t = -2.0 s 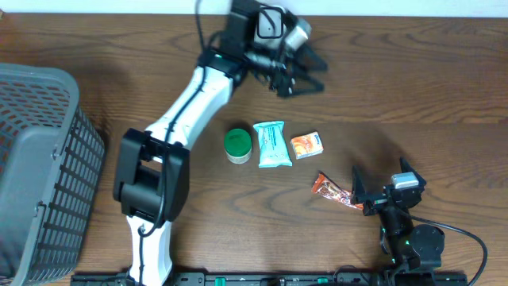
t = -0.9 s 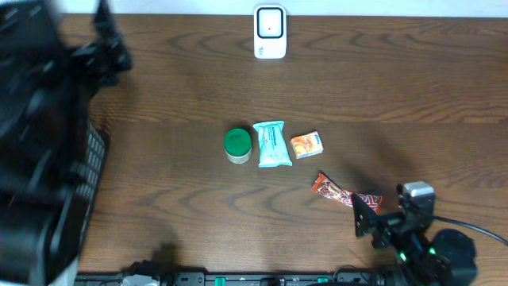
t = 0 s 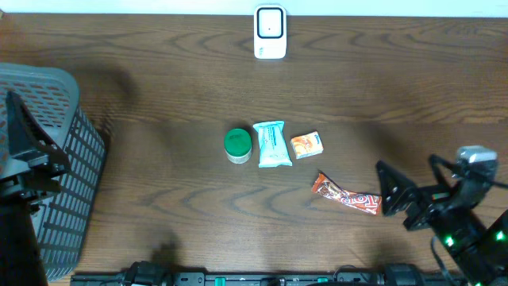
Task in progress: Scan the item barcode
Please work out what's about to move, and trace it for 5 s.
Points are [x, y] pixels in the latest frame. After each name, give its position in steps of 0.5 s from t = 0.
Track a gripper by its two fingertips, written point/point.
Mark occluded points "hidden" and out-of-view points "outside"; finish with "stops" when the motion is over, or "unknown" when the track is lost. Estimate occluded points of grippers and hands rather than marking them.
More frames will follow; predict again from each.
robot's left gripper: outside/[17, 92] outside/[16, 91] outside/[14, 91] outside outside/[10, 121] outside/[9, 122] outside/[3, 131] outside/[1, 134] outside/[8, 130] outside/[17, 124] outside/[17, 124]
robot's right gripper: [379, 162]/[425, 156] [420, 105]/[482, 113] [318, 145]/[363, 128] [295, 196]/[327, 178] [294, 202]/[326, 188] [305, 199]/[338, 187] [321, 194]/[340, 187] [328, 190]/[328, 190] [303, 170]/[304, 169] [295, 184]/[329, 173] [314, 177]/[343, 171]

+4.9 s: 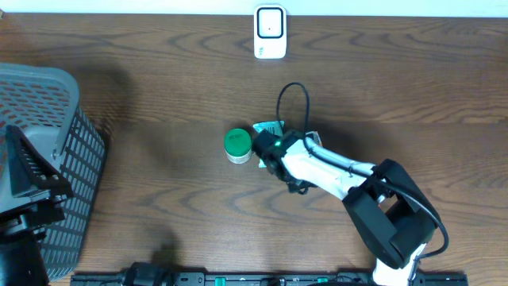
red candy bar: hidden hidden [275, 144] [284, 116] [296, 103] [306, 107] [306, 107] [306, 107] [306, 107] [306, 111] [305, 113]
robot's left gripper: outside/[17, 124] outside/[16, 125] outside/[16, 126] outside/[17, 126] outside/[33, 118] outside/[34, 117] outside/[9, 119] outside stops
robot's right gripper: [307, 179]/[339, 173] [335, 181]/[335, 181] [272, 135]/[272, 135] [288, 92]/[288, 92] [316, 102]/[317, 102] [348, 115]/[364, 124] [319, 96]/[324, 95] [299, 83]/[299, 83] [283, 98]/[283, 98] [286, 109]/[286, 109] [286, 112]/[286, 112]

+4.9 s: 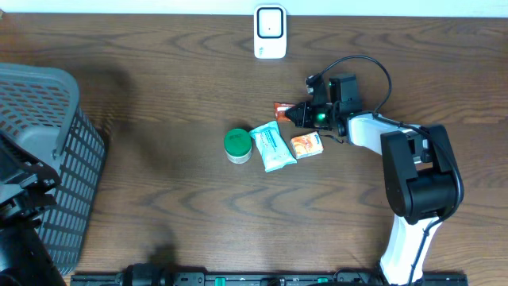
red candy bar: [306, 113] [305, 112] [304, 114] [305, 117] [306, 120] [306, 120] [308, 120] [310, 117] [310, 109] [309, 101] [314, 59]
small orange packet: [306, 145] [306, 145] [306, 145] [306, 145] [306, 145] [306, 145] [307, 145] [306, 147] [303, 152] [300, 156] [298, 158]
robot's right gripper: [286, 113]/[286, 113] [297, 97]/[297, 97] [296, 112]/[296, 112] [321, 92]/[322, 92] [310, 114]/[336, 111] [305, 122]/[330, 112] [301, 126]/[319, 115] [317, 129]/[317, 129] [309, 121]/[309, 121] [321, 131]/[321, 131] [320, 72]/[320, 72]

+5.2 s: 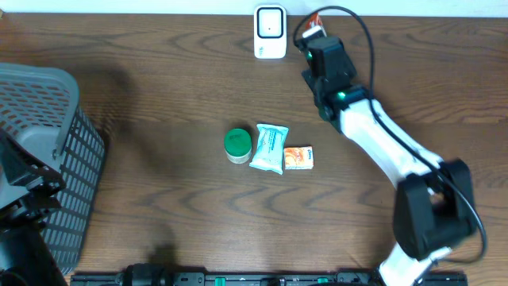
red candy bar: [317, 33] [319, 12] [291, 46] [286, 40] [286, 32] [285, 28] [287, 44] [304, 76] stops
robot's left gripper: outside/[0, 127] outside/[5, 128] outside/[10, 132] outside/[8, 133] outside/[13, 135] outside/[22, 140] stops
robot's right gripper: [328, 54]/[328, 54] [316, 8]/[316, 8] [300, 47]/[300, 47] [294, 36]/[294, 36] [295, 20]/[295, 20] [287, 22]/[287, 22] [267, 41]/[267, 41] [264, 42]/[264, 42] [278, 52]/[288, 29] outside [321, 49]/[351, 17]

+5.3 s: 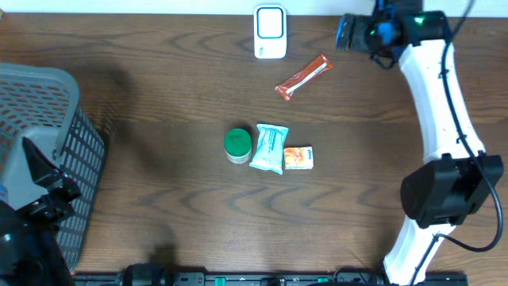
red candy bar: [304, 76] [304, 76] [304, 76] [335, 84] [464, 100] hidden hidden [503, 207] stops
small orange packet: [298, 158] [298, 158] [298, 158] [298, 158] [298, 158] [298, 158] [298, 158] [300, 161] [304, 168] [309, 175] [325, 185]
robot's left gripper: outside/[29, 138] outside/[36, 136] outside/[41, 140] outside/[43, 141] outside/[42, 140] outside/[39, 137] outside/[40, 137] outside/[38, 152] outside/[38, 152] outside/[51, 147] outside/[50, 146]
robot's right gripper: [338, 32]/[375, 43] [283, 66]/[308, 87] [284, 69]/[301, 90] [321, 88]/[321, 88] [497, 111]/[497, 111] [505, 147]/outside [382, 109]/[416, 132] [277, 145]/[278, 145] [280, 145]/[280, 145] [289, 144]/[289, 144] [318, 188]/[318, 188]

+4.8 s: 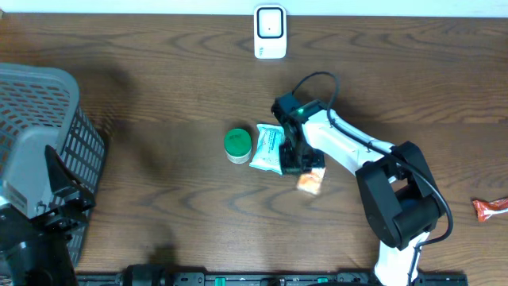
small orange packet: [311, 180] [333, 180] [337, 177] [338, 177] [339, 178] [334, 171] [329, 164] [328, 164] [331, 152] [335, 134] [340, 115]
robot's left gripper: outside/[50, 146] outside/[50, 146] outside/[50, 146] outside/[50, 146] outside/[51, 147] outside/[51, 147] outside/[53, 146] outside/[53, 146] outside/[53, 146] outside/[53, 146] [8, 188]/[73, 166]
robot's right gripper: [297, 175]/[297, 175] [302, 179]/[334, 175] [305, 168]/[342, 181] [315, 175]/[349, 190] [317, 173]/[349, 187] [326, 177]/[334, 179] [313, 165]/[336, 169] [319, 160]/[336, 165] [325, 165]/[330, 167] [318, 139]/[323, 141] [334, 106]/[340, 107]

